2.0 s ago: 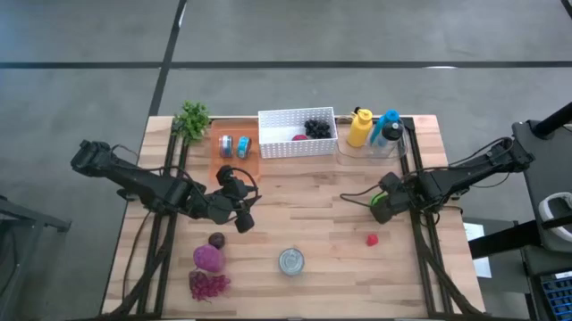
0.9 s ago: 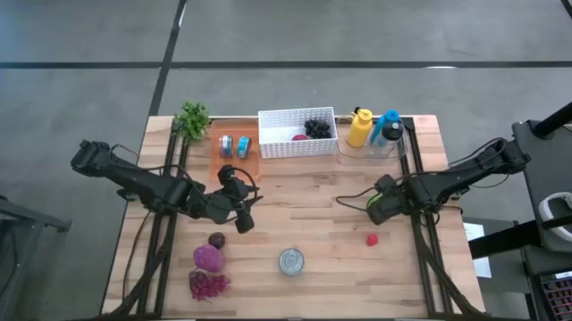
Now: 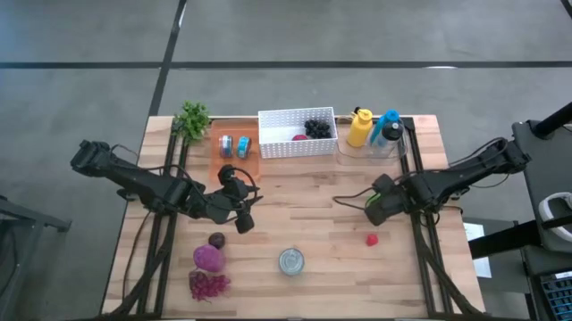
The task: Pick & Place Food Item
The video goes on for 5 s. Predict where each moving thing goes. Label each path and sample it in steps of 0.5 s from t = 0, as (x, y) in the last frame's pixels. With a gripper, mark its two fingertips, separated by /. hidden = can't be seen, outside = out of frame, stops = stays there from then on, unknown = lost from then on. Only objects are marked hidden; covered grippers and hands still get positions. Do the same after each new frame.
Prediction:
green apple: (375, 202) (350, 179) (324, 155) (302, 139) (287, 133) (283, 131) (278, 136) (273, 140) stops
robot's left gripper: (260, 189)/(263, 196) (260, 189)/(263, 196) (260, 189)/(263, 196) (260, 189)/(263, 196) (261, 189)/(263, 196) (262, 189)/(265, 196) (262, 189)/(265, 197) (262, 189)/(265, 197) (262, 189)/(265, 197) (258, 190)/(260, 198) (238, 225)/(235, 233)
robot's right gripper: (380, 201)/(380, 201) (366, 192)/(366, 192) (341, 165)/(341, 165) (300, 134)/(300, 134) (286, 127)/(286, 127) (285, 133)/(285, 132) (286, 133)/(287, 132) (287, 134)/(290, 130) (298, 130)/(300, 127) (312, 152)/(312, 152) (322, 175)/(322, 175)

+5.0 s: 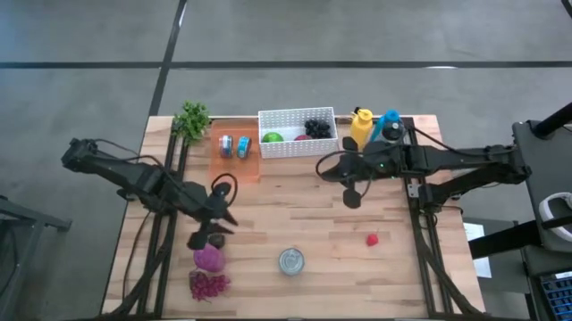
purple bottle: (208, 259) (208, 259) (208, 259) (208, 259) (208, 259) (208, 259) (210, 259) (211, 259) (224, 257) (249, 236) (269, 225)
robot's left gripper: (238, 225)/(235, 233) (213, 240)/(207, 246) (201, 251)/(193, 255) (204, 254)/(196, 258) (204, 255)/(196, 259) (206, 256)/(198, 259) (203, 257)/(199, 259) (205, 258)/(200, 260) (215, 255)/(211, 258) (241, 224)/(238, 228) (274, 207)/(272, 211)

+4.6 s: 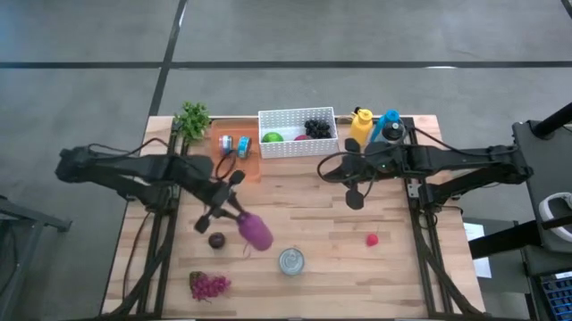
purple bottle: (255, 231) (273, 224) (292, 216) (310, 209) stops
robot's left gripper: (247, 218)/(244, 222) (282, 206)/(280, 209) (311, 198)/(309, 201) (315, 197)/(313, 201) (318, 195)/(314, 203) (313, 185)/(307, 196) (284, 201)/(280, 208) (271, 207)/(268, 212) stops
robot's right gripper: (325, 178)/(325, 177) (333, 175)/(333, 175) (340, 174)/(340, 174) (341, 174)/(341, 174) (341, 174)/(341, 174) (341, 173)/(341, 173) (340, 181)/(340, 181) (332, 191)/(332, 191) (326, 194)/(325, 188) (316, 202)/(314, 193) (314, 203)/(312, 195)

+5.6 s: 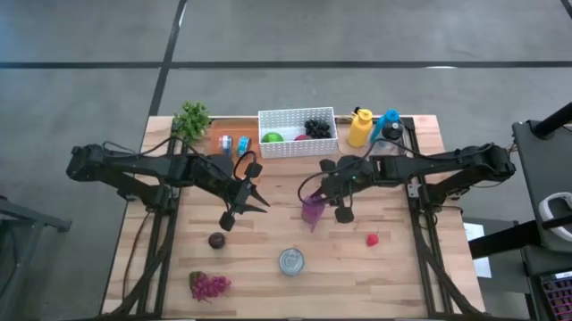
purple bottle: (313, 209) (316, 205) (329, 176) (343, 146) (357, 132) (356, 136) (356, 140) (357, 142) stops
robot's right gripper: (312, 202)/(312, 199) (315, 199)/(315, 196) (329, 172)/(328, 169) (344, 133)/(345, 131) (358, 118)/(360, 116) (356, 122)/(358, 120) (355, 128)/(357, 126) (355, 131)/(357, 129) (354, 133)/(359, 128) (355, 130)/(360, 124) (359, 127)/(364, 120)

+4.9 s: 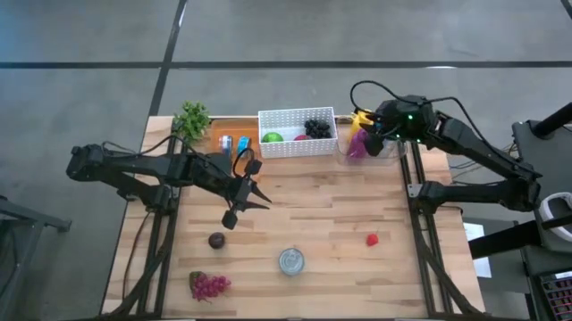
silver tin can: (291, 261) (291, 261) (291, 261) (291, 261) (291, 261) (291, 261) (291, 261) (291, 261) (289, 252) (285, 236) (283, 223)
robot's left gripper: (271, 203)/(269, 208) (271, 201)/(269, 207) (267, 214)/(265, 220) (260, 231)/(258, 237) (251, 241)/(250, 246) stops
robot's right gripper: (360, 125)/(365, 118) (351, 148)/(353, 143) (346, 182)/(346, 180) (342, 211)/(342, 210) (330, 230)/(330, 229) (314, 249)/(314, 248) (299, 260)/(298, 259) (292, 258)/(292, 257) (291, 252)/(290, 251) (285, 230)/(284, 228) (284, 214)/(284, 213)

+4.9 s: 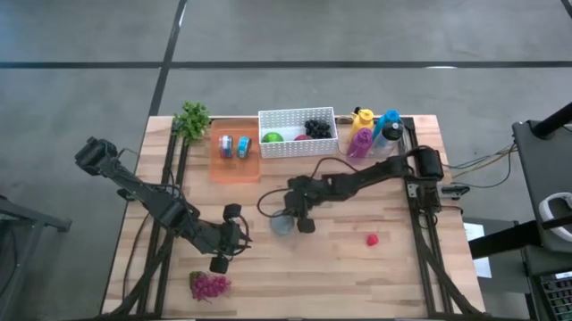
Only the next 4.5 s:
silver tin can: (282, 223) (283, 222) (283, 222) (283, 222) (283, 222) (283, 222) (283, 222) (281, 221) (275, 218) (272, 213)
robot's left gripper: (252, 242)/(251, 247) (253, 238)/(252, 244) (265, 225)/(265, 230) (272, 219)/(275, 222) (272, 213)/(275, 216) (270, 212)/(273, 215) (270, 212)/(273, 215) (270, 213)/(272, 215) (268, 213)/(268, 213) (263, 213)/(263, 213)
robot's right gripper: (283, 215)/(283, 214) (288, 216)/(288, 215) (308, 222)/(307, 221) (314, 223)/(314, 222) stops

